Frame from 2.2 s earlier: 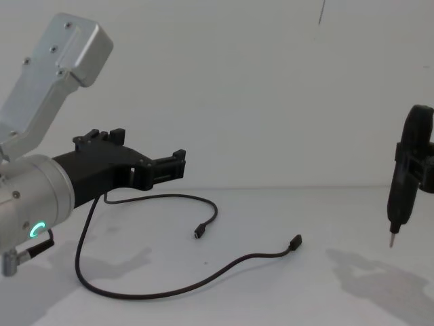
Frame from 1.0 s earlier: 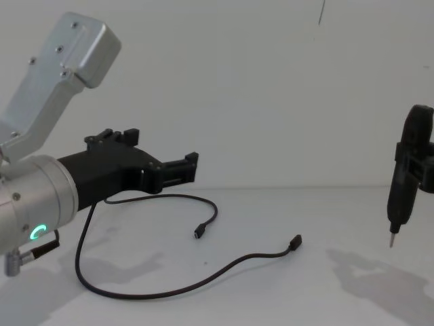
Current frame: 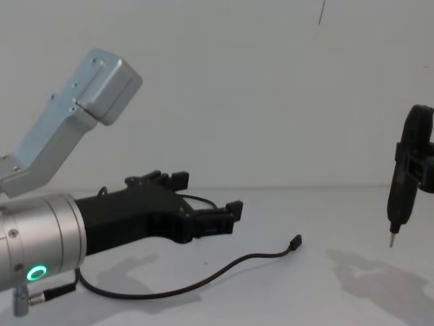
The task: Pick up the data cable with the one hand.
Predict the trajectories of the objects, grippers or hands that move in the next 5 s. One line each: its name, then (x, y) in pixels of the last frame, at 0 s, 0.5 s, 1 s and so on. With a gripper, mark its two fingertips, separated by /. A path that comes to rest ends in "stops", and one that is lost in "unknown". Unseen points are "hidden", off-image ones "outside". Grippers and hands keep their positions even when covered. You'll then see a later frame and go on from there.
black data cable: (167, 251) (167, 251) (167, 251) (167, 251) (167, 251) (167, 251) (167, 251) (167, 251) (167, 251) (169, 252) (170, 242)
left gripper: (182, 181)/(237, 210) (187, 210)/(241, 235) (206, 221)/(257, 249) (222, 229)/(272, 261) (233, 238)/(283, 271) (234, 242)/(284, 273) (230, 242)/(279, 271) (235, 245)/(275, 268) (247, 250)/(272, 265) (255, 255)/(261, 259) (249, 231)/(255, 236)

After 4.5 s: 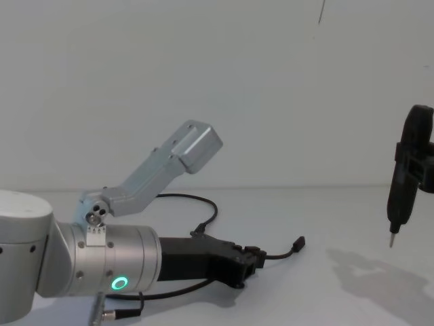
black data cable: (169, 252) (170, 242) (171, 233) (166, 230) (164, 230) stops
black voltage tester pen: (410, 168) (410, 168) (410, 168) (409, 164) (405, 145) (396, 120) (388, 108) (379, 95) (363, 99) (358, 102) (351, 100)
left gripper: (255, 255)/(261, 259) (249, 231)/(255, 236) (243, 208)/(248, 212) (234, 200)/(240, 205) (231, 198)/(236, 203) stops
right gripper: (402, 153)/(416, 149) (402, 153)/(416, 149) (402, 153)/(416, 149) (402, 149)/(415, 146) (398, 129)/(413, 127) (391, 103)/(406, 102) (385, 89)/(399, 89) (378, 74)/(393, 77) (362, 79)/(376, 82) (355, 84)/(370, 86) (348, 82)/(362, 84)

